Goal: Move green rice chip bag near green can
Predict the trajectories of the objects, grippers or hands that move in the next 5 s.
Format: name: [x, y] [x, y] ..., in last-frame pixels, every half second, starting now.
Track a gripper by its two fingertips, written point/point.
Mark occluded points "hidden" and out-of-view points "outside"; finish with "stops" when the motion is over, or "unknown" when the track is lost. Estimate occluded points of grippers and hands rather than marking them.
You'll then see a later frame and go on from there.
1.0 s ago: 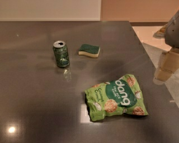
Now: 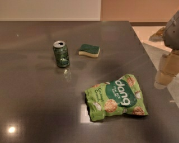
green rice chip bag: [116, 98] [116, 98] [116, 98] [116, 98] [116, 98] [115, 98] [112, 96] [105, 91] [94, 82] [90, 78] [85, 73]
robot gripper with beige fingers: [149, 40]/[158, 87] [133, 53]/[148, 103] [116, 66]/[138, 119] [109, 74]/[131, 124] [107, 78]/[126, 122] [106, 81]/[121, 117] [104, 82]/[115, 107] [100, 80]/[107, 97] [90, 72]/[95, 88] [86, 68]/[90, 83] [82, 63]/[85, 79]

